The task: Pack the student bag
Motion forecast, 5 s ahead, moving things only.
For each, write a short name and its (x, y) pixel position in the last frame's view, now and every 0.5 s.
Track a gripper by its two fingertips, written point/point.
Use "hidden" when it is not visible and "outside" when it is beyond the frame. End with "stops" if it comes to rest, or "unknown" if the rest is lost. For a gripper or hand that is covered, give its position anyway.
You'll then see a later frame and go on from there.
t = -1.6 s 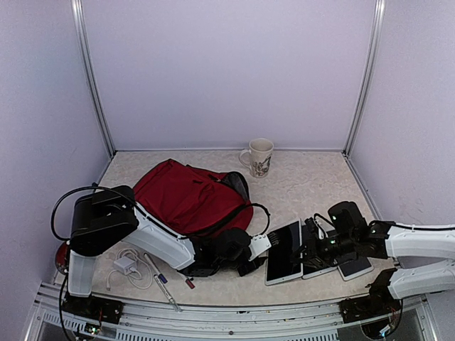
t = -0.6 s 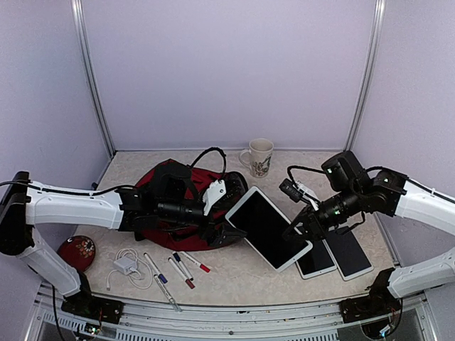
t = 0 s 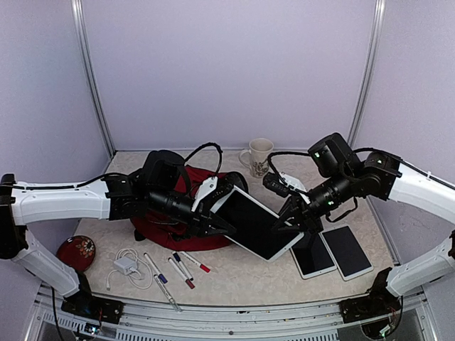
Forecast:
white-framed tablet: (255, 223) (251, 214) (246, 201) (244, 189) (244, 182) (256, 181) (279, 185) (290, 191) (291, 193) (281, 194) (248, 194)
robot's left gripper: (235, 224)/(235, 231) (231, 222)/(230, 225) (228, 208)/(229, 211) (221, 195)/(221, 197) (222, 193)/(222, 195) (222, 182)/(224, 198) (206, 181)/(225, 203) (227, 204)/(234, 216) (226, 217)/(226, 217) (210, 180)/(211, 180) (203, 170)/(204, 171)
robot's right gripper: (272, 230)/(272, 229) (269, 225)/(268, 223) (268, 214)/(270, 185) (277, 204)/(276, 187) (275, 195)/(273, 188) (276, 190)/(275, 189) (299, 190)/(300, 190) (304, 197)/(305, 197) (305, 197)/(306, 197) (300, 198)/(301, 199) (261, 203)/(262, 204)

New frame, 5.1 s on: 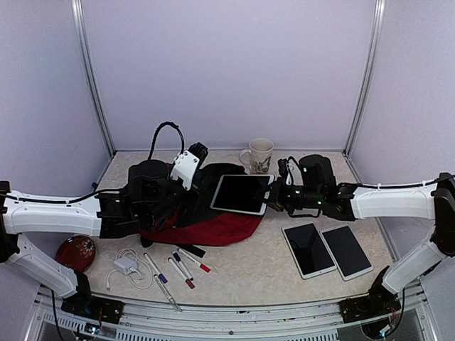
white-framed tablet: (242, 194) (215, 190) (200, 197) (194, 195) (198, 200) hidden hidden hidden hidden hidden hidden
white-framed tablet: (309, 250) (309, 250) (309, 250) (309, 250) (309, 250) (309, 250) (309, 250) (307, 251) (282, 259) (278, 260) (274, 260)
red backpack: (196, 205) (191, 203) (189, 204) (190, 204) (191, 205) (190, 209) stops
robot's left gripper: (204, 172)/(204, 173) (201, 173)/(202, 173) (201, 168)/(201, 169) (197, 169)/(197, 169) (194, 171)/(195, 171) (207, 194)/(208, 195) (211, 202)/(229, 221) (241, 215)/(258, 243) (251, 253)/(260, 275) (252, 263)/(257, 276) (255, 267)/(258, 278)
robot's right gripper: (254, 195)/(255, 196) (227, 185)/(228, 186) (213, 199)/(214, 200) (195, 186)/(213, 198) (227, 176)/(255, 174) (304, 227)/(331, 225) (304, 244)/(327, 241) (299, 243)/(320, 241) (277, 250)/(296, 248) (284, 255)/(303, 255) (276, 253)/(291, 255)

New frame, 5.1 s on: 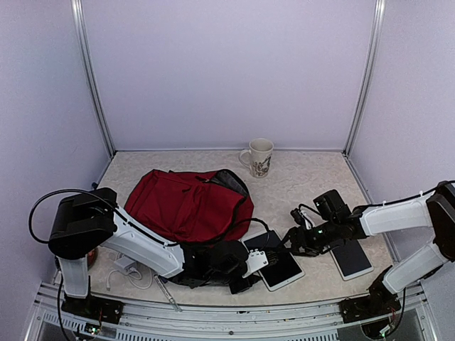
white-framed tablet: (272, 259) (272, 258) (272, 259) (267, 256) (265, 254) (269, 253) (273, 250) (268, 229) (264, 223) (259, 220) (254, 219)
robot's left gripper: (256, 267)/(260, 278) (255, 266)/(259, 278) (255, 266)/(259, 278) (254, 266)/(258, 278) (250, 255)/(256, 269) (250, 254)/(257, 267) (240, 249)/(249, 266) (238, 199)/(248, 230) (224, 196)/(226, 229) (233, 206)/(234, 219) (234, 218)/(234, 220)
robot's right gripper: (276, 249)/(289, 254) (278, 245)/(288, 250) (277, 250)/(287, 254) (274, 254)/(287, 256) (262, 261)/(268, 266) (271, 261)/(280, 264) (278, 260)/(279, 260) (280, 230)/(281, 230) (283, 230)/(284, 228) (278, 229)/(278, 228) (277, 229)/(277, 227)

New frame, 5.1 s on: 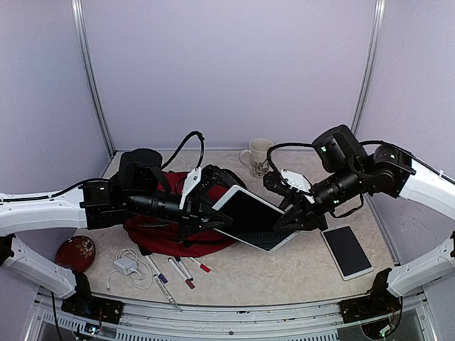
white-framed tablet: (253, 218) (245, 188) (254, 183) (268, 183) (296, 189) (315, 195) (279, 194) (229, 191) (201, 187) (199, 192) (201, 198)
robot's left gripper: (231, 216)/(231, 218) (215, 192)/(215, 195) (221, 191)/(221, 193) (215, 165)/(236, 189) (238, 206)/(257, 232) (231, 208)/(234, 211) (208, 171)/(209, 171) (209, 165)/(210, 165) stops
robot's right gripper: (275, 227)/(274, 218) (278, 214)/(279, 182) (275, 195)/(274, 193) (287, 185)/(287, 184) (328, 193)/(329, 193) (323, 198)/(325, 199) (287, 196)/(288, 197) (238, 189)/(239, 190) (204, 183)/(206, 185) (202, 188)/(220, 197) (241, 176)/(268, 171)

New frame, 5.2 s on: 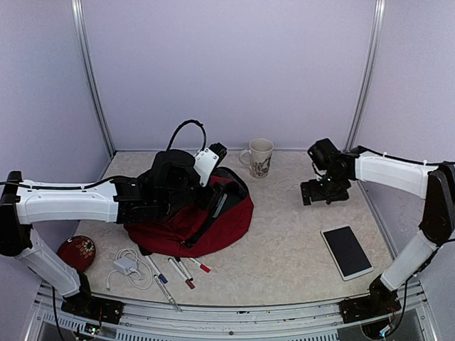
white-framed tablet: (347, 252) (347, 252) (334, 258) (326, 266) (326, 266) (315, 267) (291, 265) (268, 262) (270, 261) (271, 256) (267, 247)
robot's left gripper: (209, 171)/(225, 184) (244, 206)/(265, 236) (256, 237)/(272, 266) (256, 241)/(271, 268) (274, 249)/(286, 276) (281, 256)/(291, 287) (278, 263)/(286, 294) (234, 241)/(243, 259) (229, 258)/(235, 270) stops
robot's right gripper: (303, 201)/(331, 198) (337, 226)/(361, 233) (315, 231)/(334, 237) (284, 227)/(308, 232) (340, 230)/(362, 247) (339, 249)/(357, 267) (300, 247)/(317, 265) (285, 246)/(307, 255) (288, 249)/(305, 256) (287, 244)/(299, 252) (284, 222)/(292, 229)

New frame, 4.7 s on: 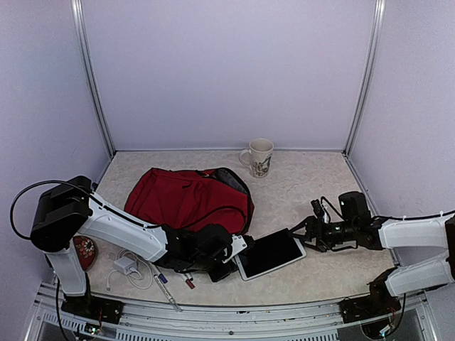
white-framed tablet: (270, 254) (266, 244) (264, 240) (264, 238) (280, 222) (309, 193) (307, 194) (280, 194) (229, 193) (207, 193) (209, 194)
robot's left gripper: (230, 259)/(237, 271) (233, 257)/(239, 269) (234, 256)/(241, 268) (233, 254)/(240, 266) (223, 232)/(236, 253) (235, 212)/(252, 238) (224, 209)/(231, 218) (221, 193)/(222, 193) (216, 181)/(217, 181) (204, 178)/(204, 178) (202, 179)/(203, 179)
robot's right gripper: (287, 234)/(297, 243) (275, 225)/(281, 232) (273, 241)/(281, 246) (274, 236)/(275, 237) (287, 225)/(288, 226) (321, 194)/(322, 195) (318, 197)/(319, 198) (287, 199)/(288, 200) (236, 184)/(237, 185) (207, 179)/(219, 194) (222, 186)/(240, 191)

